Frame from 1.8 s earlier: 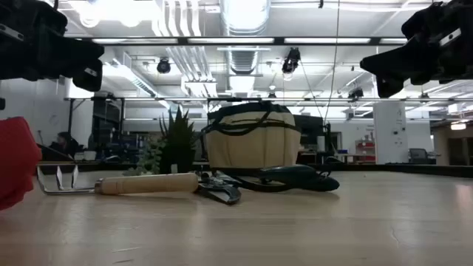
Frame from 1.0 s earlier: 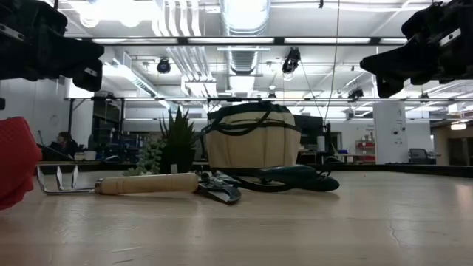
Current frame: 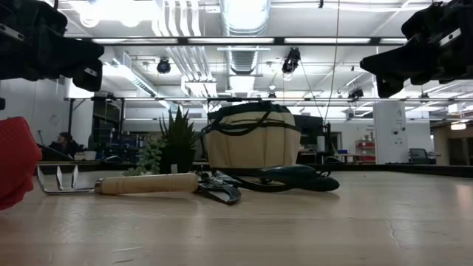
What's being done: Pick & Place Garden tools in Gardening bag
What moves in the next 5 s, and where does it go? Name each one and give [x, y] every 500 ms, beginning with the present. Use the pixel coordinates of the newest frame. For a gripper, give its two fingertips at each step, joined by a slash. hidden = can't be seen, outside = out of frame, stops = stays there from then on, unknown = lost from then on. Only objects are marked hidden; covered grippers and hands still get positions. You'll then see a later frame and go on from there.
right gripper: [361, 65]/[363, 61] [361, 65]/[363, 61] [361, 65]/[363, 61] [361, 53]/[363, 47] [358, 46]/[361, 40] [352, 40]/[356, 32] [337, 40]/[344, 25] [320, 44]/[329, 21] [316, 39]/[327, 13] [309, 53]/[321, 29] [292, 94]/[300, 78]

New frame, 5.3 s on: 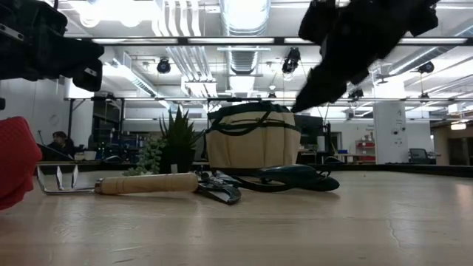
green-handled garden snips: [285, 178] [285, 178] [279, 178] [281, 177] [283, 177] [285, 177] [283, 174] [270, 131] [268, 78] [270, 57] [271, 63]
right gripper: [292, 111]/[297, 100] [299, 161]/[307, 160] [295, 165]/[294, 164] [297, 166]/[286, 160] [299, 177]/[290, 176] [298, 177]/[294, 177] [294, 174]/[290, 174] [282, 129]/[278, 128] [279, 76]/[274, 73] [281, 55]/[278, 52] [283, 63]/[280, 60]

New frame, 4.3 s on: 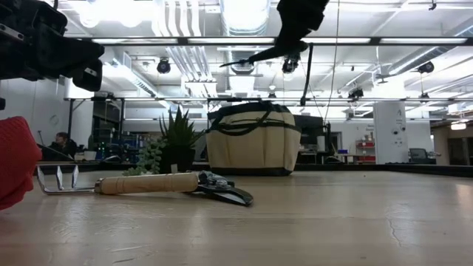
green-handled garden snips: [270, 54] [271, 61] [272, 67] [270, 81] [265, 98] [263, 111] hidden hidden hidden hidden hidden
right gripper: [281, 52]/[277, 49] [282, 60]/[279, 56] [284, 67]/[281, 64] [282, 80]/[278, 77] [277, 96]/[273, 94] [274, 112]/[271, 110] [269, 119]/[265, 117] [267, 120]/[262, 119] [266, 121]/[260, 120] [263, 113]/[257, 112] [262, 100]/[258, 100]

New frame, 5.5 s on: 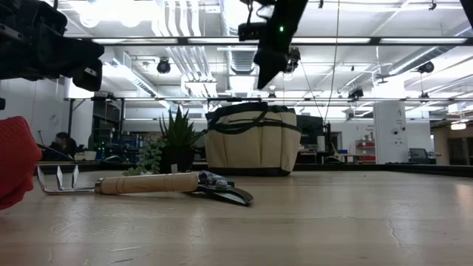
curved-blade pruning shears: [213, 187] [213, 187] [213, 187] [213, 187] [213, 187] [213, 187] [213, 187] [213, 187] [213, 187] [220, 186] [231, 184]
right gripper: [262, 88]/[259, 89] [253, 71]/[250, 72] [249, 80]/[242, 78] [245, 90]/[234, 84] [230, 117]/[219, 112] [214, 155]/[201, 156] [209, 178]/[195, 182] [208, 180]/[194, 184] [209, 182]/[196, 185] [210, 182]/[200, 186] [212, 183]/[205, 186]

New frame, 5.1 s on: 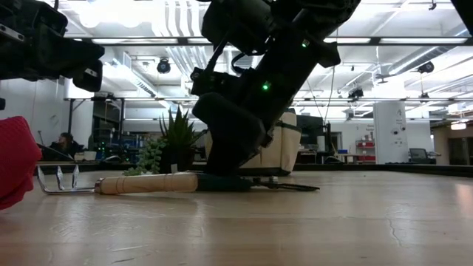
curved-blade pruning shears: [234, 183] [226, 90] [277, 25] [306, 24] [271, 57] [248, 74] [271, 64] [270, 66] [261, 70] [257, 77] [252, 84]
right gripper: [212, 183]/[207, 185] [214, 92]/[209, 90] [268, 26]/[254, 19] [294, 28]/[277, 23] [260, 58]/[248, 50] [237, 73]/[231, 69] [255, 69]/[250, 63] [254, 69]/[250, 64] [248, 72]/[244, 68] [246, 78]/[242, 74] [244, 83]/[240, 80]

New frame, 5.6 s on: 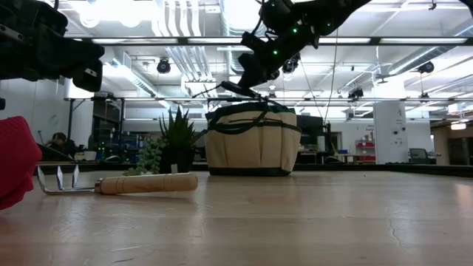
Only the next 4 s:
curved-blade pruning shears: [248, 92] [250, 108] hidden hidden hidden hidden hidden hidden hidden
right gripper: [242, 90]/[239, 87] [245, 104]/[241, 102] [254, 118]/[251, 116] [255, 122]/[251, 119] [248, 135]/[244, 134] [246, 137]/[241, 136] [245, 136]/[238, 134] [236, 121]/[230, 119] [223, 97]/[217, 95]

